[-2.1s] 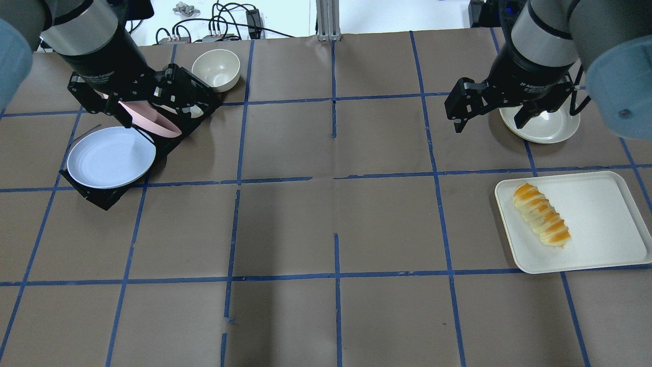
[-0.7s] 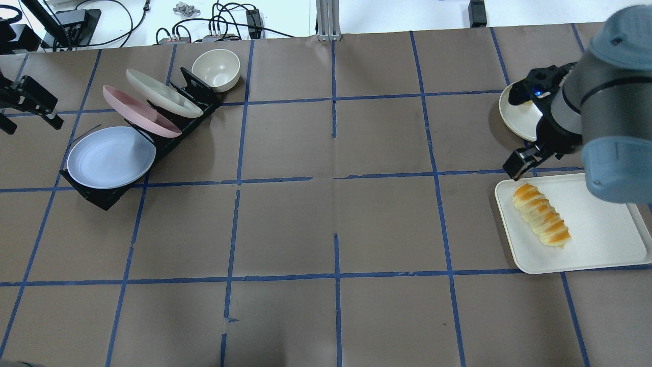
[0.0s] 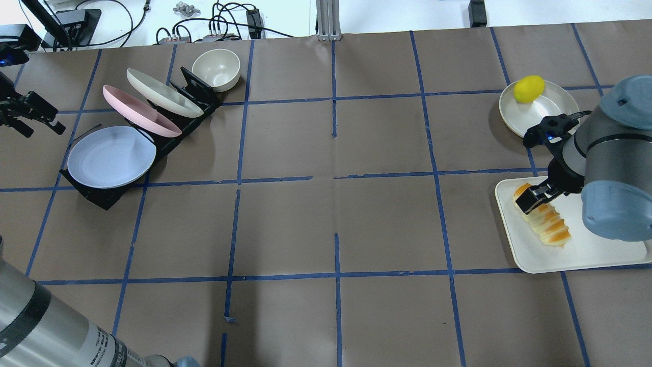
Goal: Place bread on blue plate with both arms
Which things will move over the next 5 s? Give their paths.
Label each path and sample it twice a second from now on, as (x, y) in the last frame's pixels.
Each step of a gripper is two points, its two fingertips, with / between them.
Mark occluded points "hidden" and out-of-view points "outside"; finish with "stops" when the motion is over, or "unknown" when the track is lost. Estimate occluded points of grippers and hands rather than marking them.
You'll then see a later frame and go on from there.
blue plate: (111, 157) (111, 157) (111, 157) (107, 155) (86, 166) (107, 193) (201, 182) (275, 171) (324, 166) (329, 170) (329, 174)
golden bread roll: (541, 215) (541, 215) (541, 215) (542, 214) (549, 198) (570, 180) (550, 163) (501, 154) (445, 151) (417, 149) (378, 150)
robot's left gripper: (44, 140)/(72, 137) (67, 152)/(91, 149) (76, 153)/(83, 153) (67, 147)/(68, 147) (45, 156)/(46, 156) (62, 183)/(64, 183) (158, 177)/(159, 177) (249, 161)/(250, 161) (289, 160)/(290, 160) (270, 144)/(289, 142) (181, 135)/(219, 133)
robot's right gripper: (527, 212)/(563, 197) (531, 217)/(566, 205) (525, 218)/(558, 208) (526, 217)/(549, 209) (539, 199)/(545, 197) (555, 180)/(562, 178) (552, 155)/(560, 154) (476, 151)/(485, 150) (437, 146)/(445, 145) (402, 140)/(408, 140) (360, 140)/(366, 140)

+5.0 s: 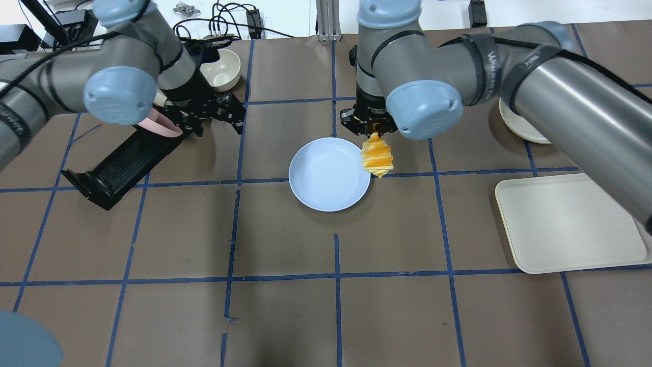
golden bread roll: (376, 150) (343, 154) (336, 164) (335, 169) (339, 169) stops
robot's left gripper: (177, 136)/(216, 133) (135, 140)/(183, 138) (139, 140)/(191, 141) (128, 141)/(180, 138) stops
robot's right gripper: (359, 141)/(365, 140) (340, 144)/(345, 143) (332, 157)/(337, 157) (327, 163)/(338, 161) (317, 160)/(350, 154) (337, 95)/(377, 91) (407, 34)/(452, 33) (453, 51)/(500, 49) (470, 119)/(526, 117) (463, 115)/(519, 111) (450, 103)/(504, 97)

